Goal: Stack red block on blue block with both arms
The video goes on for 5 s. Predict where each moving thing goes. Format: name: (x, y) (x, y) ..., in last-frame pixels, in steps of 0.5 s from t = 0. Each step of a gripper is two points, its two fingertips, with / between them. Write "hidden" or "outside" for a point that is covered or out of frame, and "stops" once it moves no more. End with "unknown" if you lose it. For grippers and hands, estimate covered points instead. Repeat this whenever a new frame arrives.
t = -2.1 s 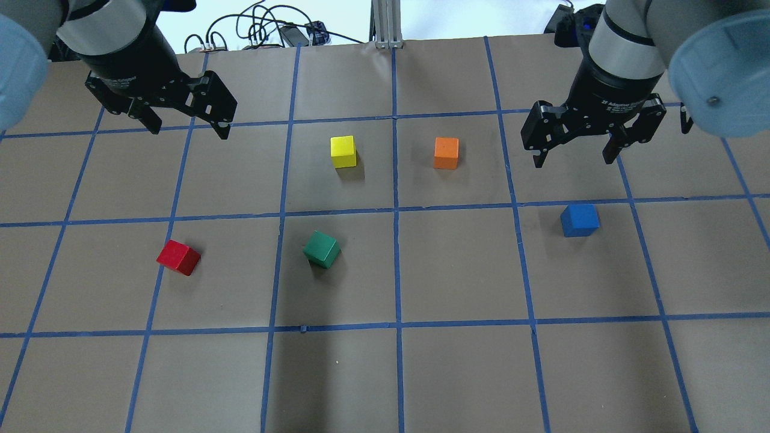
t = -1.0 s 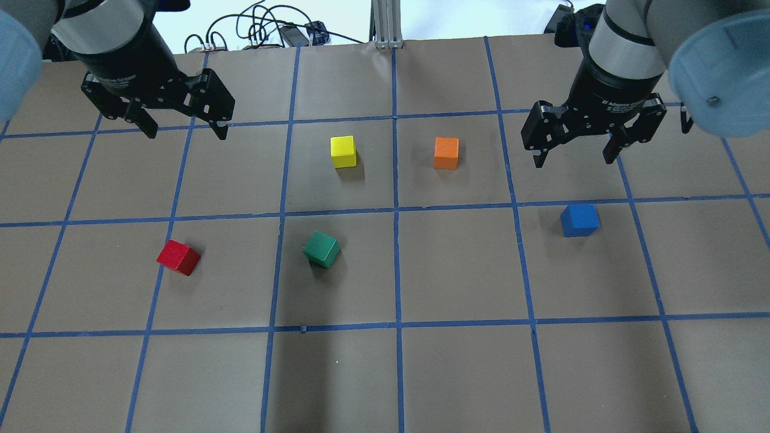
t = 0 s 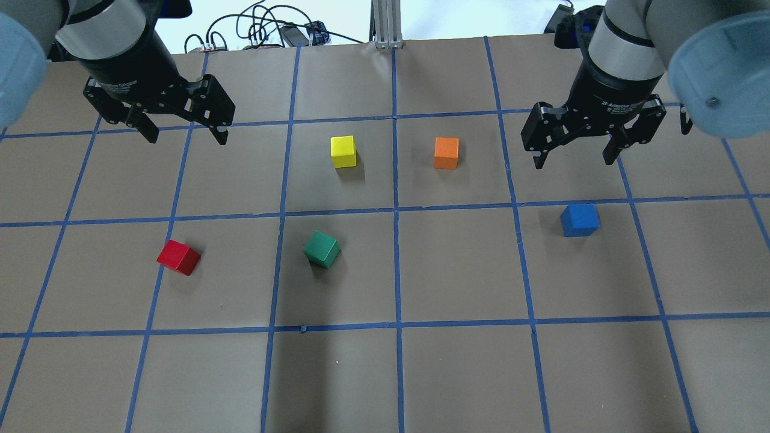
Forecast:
red block: (178, 257) (178, 257) (178, 257) (179, 258) (180, 258) (182, 259) (187, 243) (254, 195) (330, 176) (377, 184) (388, 192)
robot's left gripper: (159, 139)/(222, 140) (140, 176)/(194, 178) (140, 212)/(183, 220) (152, 237)/(189, 250) (160, 249)/(197, 262) (171, 253)/(196, 262) (183, 233)/(205, 241) (240, 191)/(265, 196) (324, 164)/(350, 165) (366, 189)/(391, 192) (377, 190)/(401, 193)

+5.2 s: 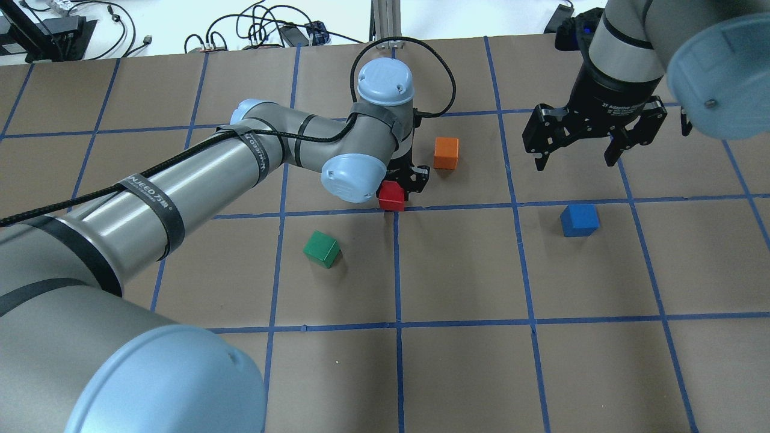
red block: (392, 195) (393, 195) (393, 195) (393, 195) (393, 195) (393, 195) (393, 195) (393, 195) (393, 195) (393, 195) (400, 178)
robot's left gripper: (379, 191)/(404, 194) (359, 178)/(401, 181) (278, 139)/(325, 141) (180, 123)/(235, 127) (160, 120)/(219, 124) (154, 120)/(214, 125) stops
robot's right gripper: (542, 164)/(606, 161) (542, 164)/(606, 161) (539, 163)/(603, 160) (521, 151)/(580, 149) (446, 135)/(498, 134) (405, 147)/(451, 148) (383, 164)/(426, 171) (376, 185)/(417, 191) (377, 191)/(417, 196) (385, 195)/(409, 198) (392, 176)/(417, 179)

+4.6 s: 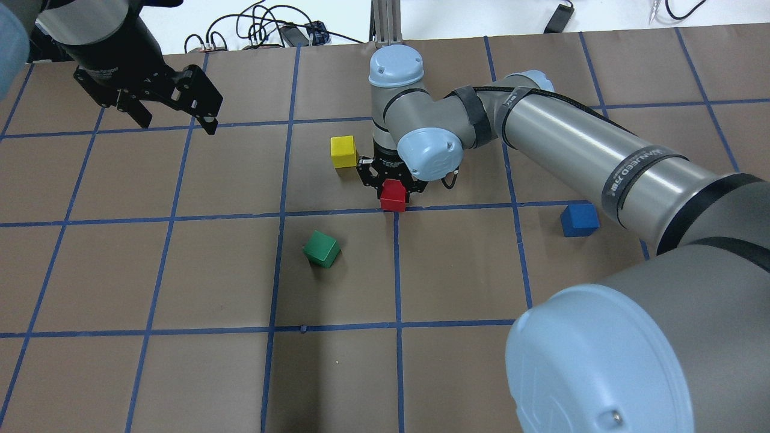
red block: (393, 195) (412, 174) (484, 159) (554, 160) (589, 179) (597, 192) (596, 201) (594, 206) (592, 210) stops
robot's right gripper: (385, 194)/(409, 197) (397, 171)/(424, 175) (465, 154)/(495, 156) (540, 160)/(572, 159) (585, 179)/(615, 178) (589, 195)/(617, 194) (584, 202)/(612, 201) (582, 208)/(610, 207) (582, 210)/(609, 209) (580, 210)/(609, 209) (576, 205)/(622, 203)

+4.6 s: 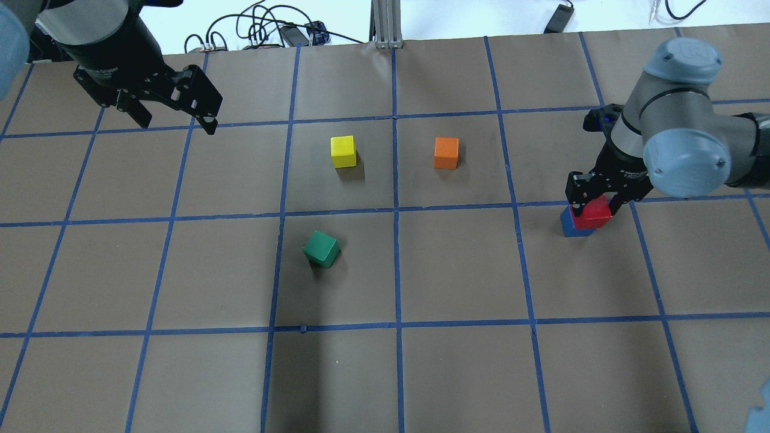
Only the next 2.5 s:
robot's right gripper: (579, 210)/(610, 209) (578, 201)/(625, 199) (592, 160)/(647, 156) (550, 130)/(611, 123) (537, 130)/(601, 123) (541, 138)/(606, 131)

